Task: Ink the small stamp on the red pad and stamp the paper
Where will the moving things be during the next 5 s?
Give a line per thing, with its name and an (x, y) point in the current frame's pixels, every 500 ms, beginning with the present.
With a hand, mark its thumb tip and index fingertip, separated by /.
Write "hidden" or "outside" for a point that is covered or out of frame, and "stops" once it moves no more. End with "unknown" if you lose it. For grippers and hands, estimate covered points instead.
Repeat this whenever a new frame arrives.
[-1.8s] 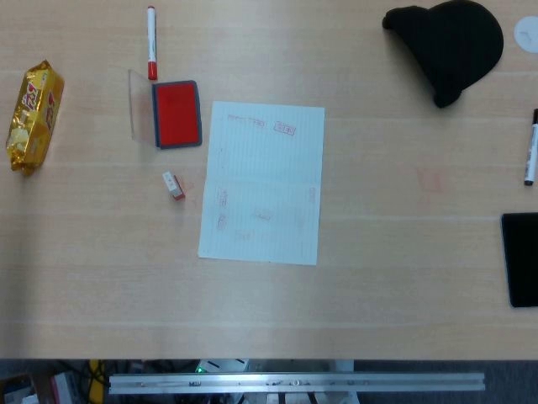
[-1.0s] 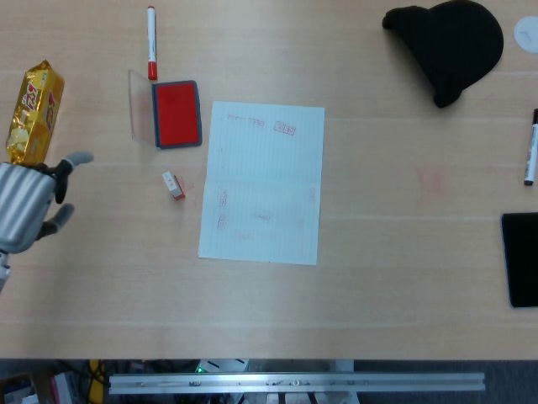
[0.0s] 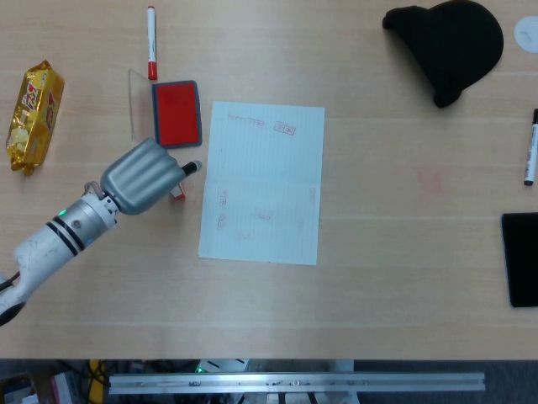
small white and red stamp: (173, 185) (170, 189) (167, 192) (167, 194) (163, 198) stops
silver five-fingered robot hand: (164, 190)/(198, 166) (160, 193)/(183, 173) (157, 196)/(172, 179) (157, 199)/(175, 181) (154, 202)/(171, 186) (154, 201)/(173, 185) (155, 202)/(175, 187) (156, 202)/(176, 187) (156, 202)/(176, 187) stops

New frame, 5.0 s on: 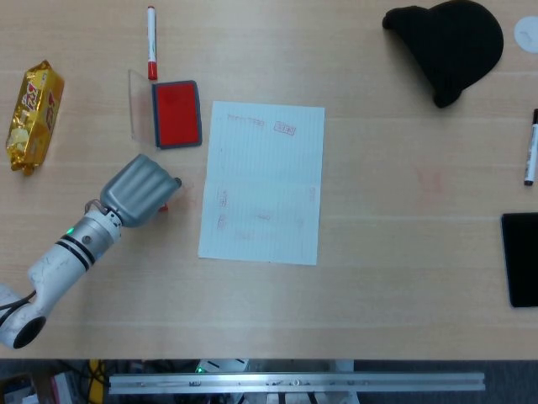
small white and red stamp: (161, 198) (161, 198) (163, 185) (181, 152) (186, 128) hidden hidden hidden hidden hidden hidden
silver five-fingered robot hand: (156, 199)/(171, 188) (156, 199)/(171, 187) (158, 186)/(174, 174) (175, 153)/(192, 140) (180, 129)/(197, 116) (176, 125)/(192, 111) (172, 124)/(188, 111) (174, 126)/(191, 113) (181, 127)/(198, 114) (208, 144)/(225, 130) (237, 166)/(254, 152)

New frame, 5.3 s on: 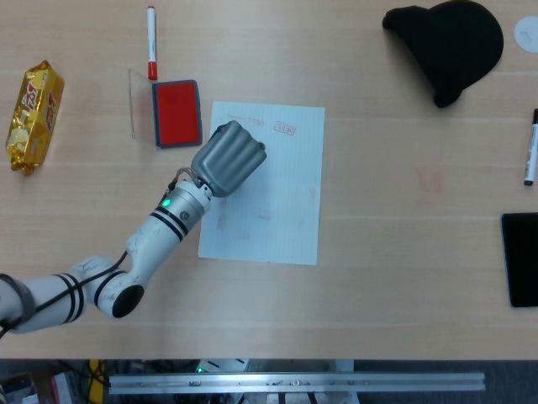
silver five-fingered robot hand: (239, 168)/(256, 155) (233, 171)/(251, 159) (233, 172)/(251, 160) (234, 169)/(253, 157) (238, 162)/(256, 150) (237, 147)/(255, 135) (234, 146)/(251, 133) (232, 144)/(250, 131) (232, 145)/(250, 133) (233, 145)/(251, 133) (247, 151)/(264, 139)

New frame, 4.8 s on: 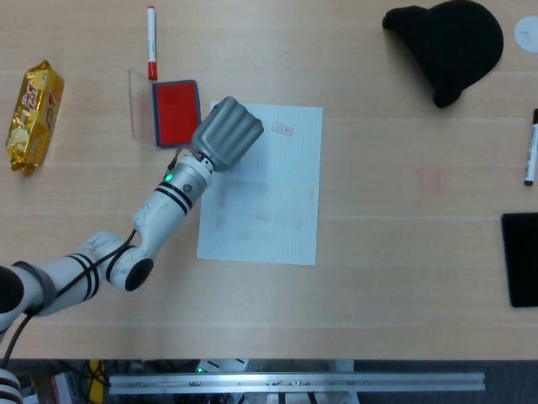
silver five-fingered robot hand: (235, 142)/(253, 130) (264, 165)/(282, 152) (261, 170)/(279, 158) (260, 172)/(278, 160) (260, 171)/(278, 159) (246, 158)/(263, 145) (208, 164)/(226, 150) (167, 178)/(186, 165) (145, 181)/(164, 169) (139, 181)/(158, 166) (115, 174)/(138, 147)

